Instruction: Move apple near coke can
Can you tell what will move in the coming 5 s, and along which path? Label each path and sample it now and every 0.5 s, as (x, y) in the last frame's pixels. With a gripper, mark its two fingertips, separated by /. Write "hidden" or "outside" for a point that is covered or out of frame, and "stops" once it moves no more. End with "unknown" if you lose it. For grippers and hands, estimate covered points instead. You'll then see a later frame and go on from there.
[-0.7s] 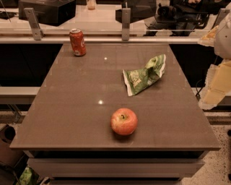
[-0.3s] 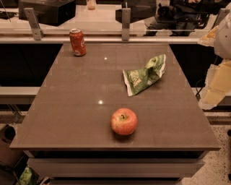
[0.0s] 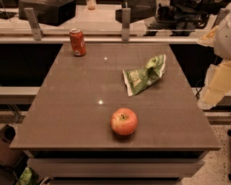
robot gripper: (197, 42)/(200, 107) (188, 55)/(188, 116) (174, 66)/(174, 124) (158, 75)/(157, 131) (143, 85)/(141, 138) (135, 89)/(134, 142) (127, 93)/(127, 147) (119, 100)/(118, 149) (114, 107)/(113, 144) (112, 111)/(110, 138) (111, 112)/(110, 138)

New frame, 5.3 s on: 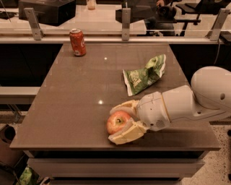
red apple: (120, 124) (121, 104) (120, 83) (122, 68) (122, 62) (120, 59) (112, 56) (105, 53) (100, 51) (98, 53) (97, 55)
robot gripper: (110, 112)/(109, 138) (112, 93)/(110, 116) (113, 74)/(108, 93) (116, 59)/(110, 76) (117, 52)/(110, 68) (115, 50)/(108, 64) (108, 48)/(100, 60) (101, 45)/(92, 56) (95, 44)/(87, 53) (94, 46)/(86, 55) (93, 48)/(85, 57)

